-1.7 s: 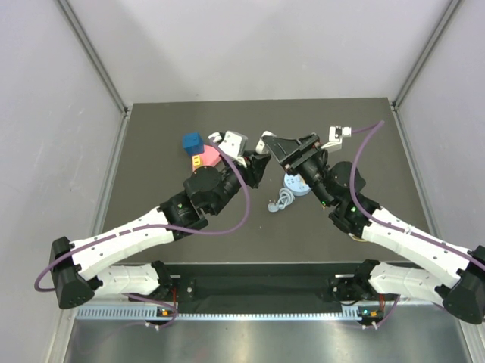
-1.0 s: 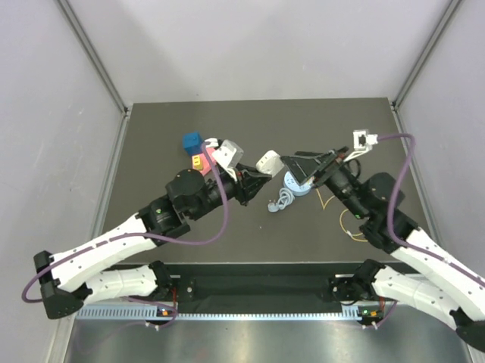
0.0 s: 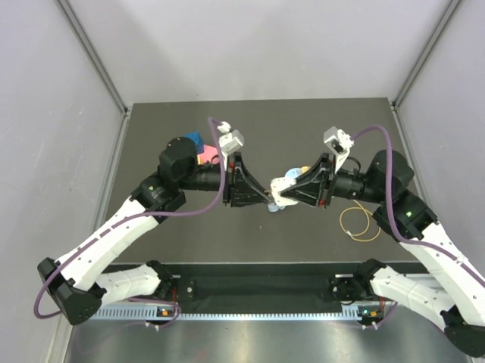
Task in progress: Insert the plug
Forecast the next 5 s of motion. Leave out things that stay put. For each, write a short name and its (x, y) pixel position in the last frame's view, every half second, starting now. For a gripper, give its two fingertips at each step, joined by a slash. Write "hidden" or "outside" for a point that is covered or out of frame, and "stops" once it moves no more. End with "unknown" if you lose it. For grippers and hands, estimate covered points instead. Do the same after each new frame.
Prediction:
white plug adapter: (284, 191) (284, 191) (284, 191) (284, 191) (285, 190) (286, 190) (288, 190) (291, 184) (293, 159) (295, 171) (296, 176)
robot's left gripper: (269, 194)/(270, 199) (263, 190)/(263, 201) (268, 188)/(268, 194) (269, 190)/(269, 190) (269, 189)/(269, 189) (271, 189)/(271, 189) (272, 188)/(272, 188) (269, 180)/(273, 186) (215, 163)/(238, 165) (191, 175)/(216, 177) (193, 173)/(218, 176)
robot's right gripper: (282, 190)/(282, 187) (284, 191)/(284, 189) (282, 191)/(282, 189) (281, 192)/(282, 185) (278, 193)/(280, 186) (276, 189)/(277, 184) (275, 191)/(275, 188) (281, 185)/(282, 183) (288, 161)/(291, 160) (290, 172)/(293, 171) (293, 177)/(295, 176)

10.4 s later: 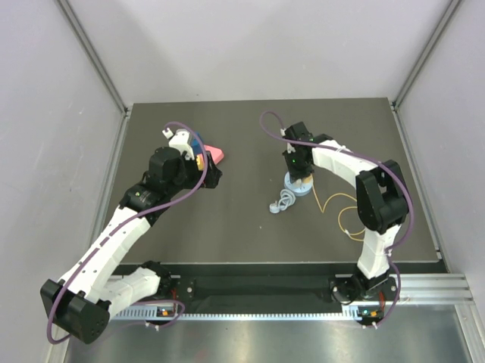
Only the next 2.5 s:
robot's right gripper: (293, 181)/(296, 181) (292, 181)/(295, 181) (292, 183)/(295, 182) (291, 179)/(294, 179) (287, 174)/(298, 171) (284, 163)/(309, 156)

